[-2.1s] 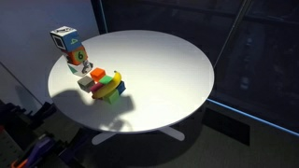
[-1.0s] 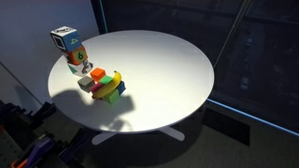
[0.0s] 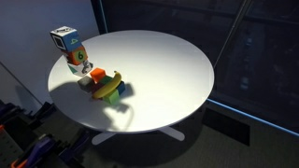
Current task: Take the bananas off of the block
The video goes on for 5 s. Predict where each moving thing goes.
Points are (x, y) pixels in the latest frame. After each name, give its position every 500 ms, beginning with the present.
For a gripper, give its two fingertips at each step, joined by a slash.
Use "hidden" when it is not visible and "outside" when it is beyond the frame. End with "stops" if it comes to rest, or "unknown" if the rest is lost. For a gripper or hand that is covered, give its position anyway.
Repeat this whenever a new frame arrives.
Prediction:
gripper: outside (88, 6)/(64, 5) (108, 19)/(86, 17) (115, 31)/(95, 29) (122, 48)/(103, 45) (123, 63)/(106, 58) (121, 71)/(105, 65) (121, 71)/(105, 65) (120, 76)/(105, 70) (121, 82)/(106, 76) (121, 85)/(108, 80)

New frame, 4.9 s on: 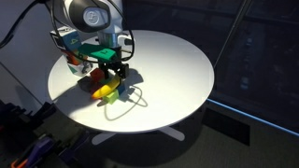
yellow banana: (108, 87) (106, 86) (104, 82) (99, 74) (90, 73) (87, 73) (93, 72) (104, 71) (113, 69) (119, 67) (120, 66)
gripper: (122, 84)/(108, 79) (118, 85)/(111, 83) (117, 81)/(110, 79) (112, 72)/(104, 71) (102, 70)/(94, 69) (99, 70)/(91, 69) (104, 68)/(96, 68) (113, 67)/(105, 68) (120, 65)/(112, 67) (124, 63)/(117, 66) (124, 63)/(117, 65)

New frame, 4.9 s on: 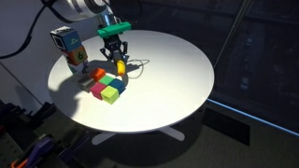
yellow banana: (120, 66) (120, 64) (120, 68) (120, 70) stops
gripper: (124, 63)/(117, 65) (123, 61)/(116, 64) (122, 64)/(116, 67) (122, 66)/(115, 69) (126, 63)/(112, 67) (128, 60)/(113, 65) (125, 59)/(109, 62) (118, 63)/(100, 63) (107, 67)/(89, 63) (99, 59)/(82, 54) (95, 45)/(79, 41)

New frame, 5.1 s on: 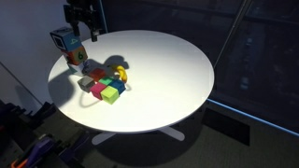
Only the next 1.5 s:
gripper: (94, 42)/(78, 37) (86, 30)/(71, 25) (79, 20)/(64, 16) (72, 16)/(57, 12)

